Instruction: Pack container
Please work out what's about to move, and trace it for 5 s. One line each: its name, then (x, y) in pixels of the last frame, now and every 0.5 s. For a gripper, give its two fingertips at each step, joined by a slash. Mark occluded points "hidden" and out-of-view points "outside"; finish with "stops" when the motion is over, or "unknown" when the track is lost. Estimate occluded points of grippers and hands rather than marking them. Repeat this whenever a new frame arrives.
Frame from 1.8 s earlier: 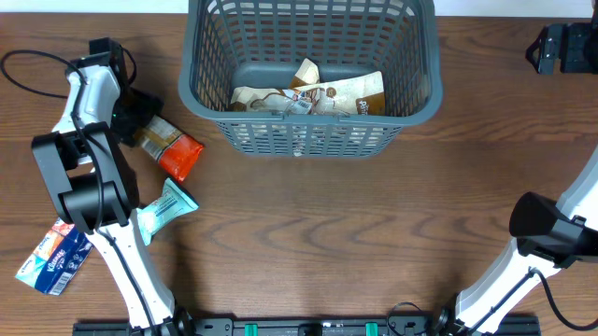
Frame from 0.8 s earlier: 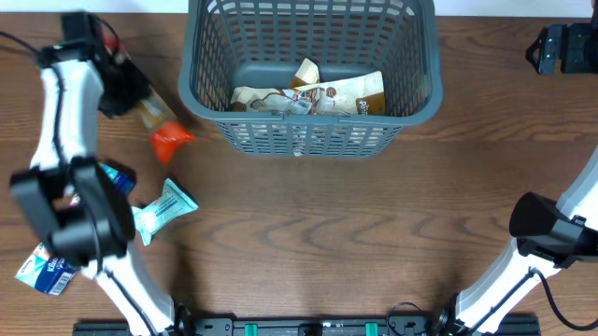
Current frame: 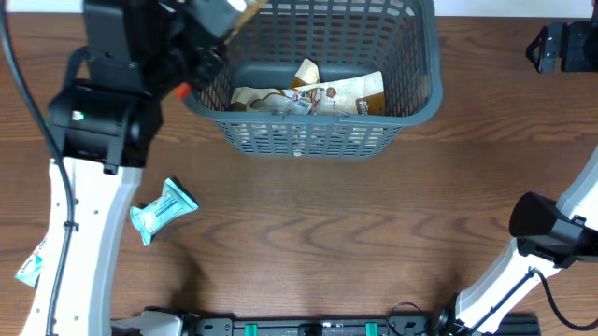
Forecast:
orange-ended pasta packet: (228, 34) (305, 25) (312, 63) (307, 86) (304, 84) (301, 82) stops
teal wipes packet: (163, 211) (163, 211) (163, 211) hidden hidden hidden (163, 211) (163, 211) (162, 211) (161, 210) (156, 196)
robot's left gripper: (213, 14)/(218, 20) (283, 20)/(285, 27) (301, 62)/(302, 70) (293, 40)/(300, 65) (186, 31)/(227, 73) (118, 153)/(166, 172) (146, 206)/(192, 221) (134, 182)/(175, 205) (143, 191)/(178, 214) (156, 203)/(174, 215) (163, 204)/(165, 205)

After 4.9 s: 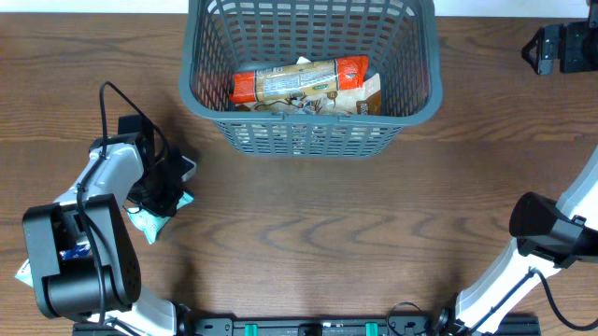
teal wipes packet: (160, 208) (143, 149) hidden (301, 21) (292, 45) (276, 87) (269, 94) stops
robot's left gripper: (164, 207)/(165, 208) (148, 157)/(150, 158) (114, 20)/(118, 20) (276, 3)/(278, 6) (291, 52)/(292, 54) (276, 45)/(289, 78) (198, 10)/(232, 55) (32, 138)/(98, 156) (16, 187)/(78, 193) (56, 200)/(102, 215) (37, 214)/(84, 227)

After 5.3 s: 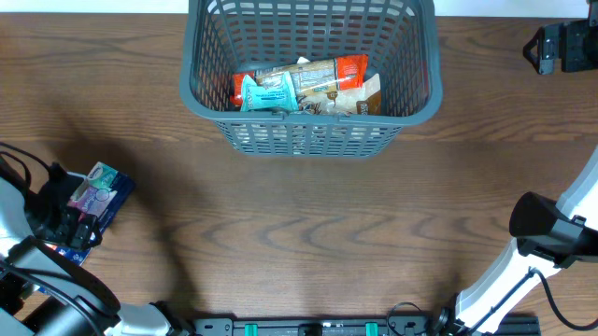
blue Kleenex tissue multipack: (75, 229) (75, 229) (79, 229) (87, 218) (85, 126) (125, 38) (277, 4) (294, 43) (303, 71) (305, 82) (305, 79)
robot's left gripper: (46, 229)/(91, 241) (46, 231)/(90, 244) (69, 234)/(97, 242) (85, 229)/(100, 226) (83, 172)/(97, 167) outside outside (291, 31)/(292, 46) (292, 54)/(292, 81) (288, 33)/(294, 77) outside/(221, 29)
robot's right gripper: (534, 49)/(596, 40) (534, 49)/(596, 41) (531, 50)/(593, 42) (531, 50)/(593, 42) (531, 49)/(592, 41) (529, 49)/(591, 41) (529, 49)/(590, 41) (528, 51)/(589, 43) (526, 50)/(586, 42) (526, 45)/(586, 37) outside

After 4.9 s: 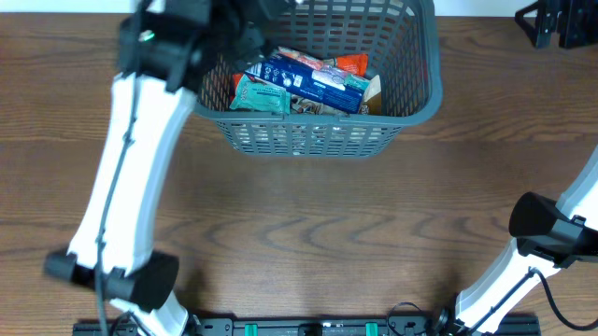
robot's left gripper: outside/(256, 33) (38, 40)/(112, 51) (28, 95)/(99, 90) (73, 135)/(133, 127) (129, 196)/(185, 197) (119, 201)/(181, 207) (129, 194)/(186, 200) stops
robot's right gripper: (526, 8)/outside outside (492, 47)/(547, 45) (474, 94)/(525, 97) (468, 163)/(523, 166) (447, 177)/(503, 169) (428, 192)/(479, 184) (428, 193)/(479, 185) (432, 198)/(485, 190) (430, 207)/(487, 196) (421, 181)/(477, 172)

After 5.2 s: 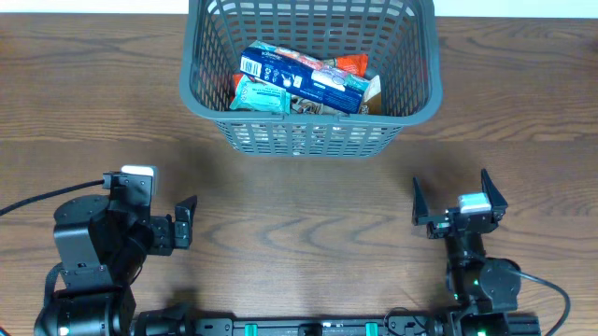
robot's left gripper: (129, 194)/(186, 200) (129, 194)/(186, 200) (129, 194)/(186, 200) (129, 194)/(186, 200) (130, 194)/(187, 200) (147, 177)/(206, 193) (136, 170)/(196, 176) (131, 183)/(187, 180) (157, 188)/(208, 191) (171, 186)/(220, 195) (175, 186)/(224, 197)
robot's right gripper: (421, 179)/(477, 172) (421, 189)/(474, 185) stops

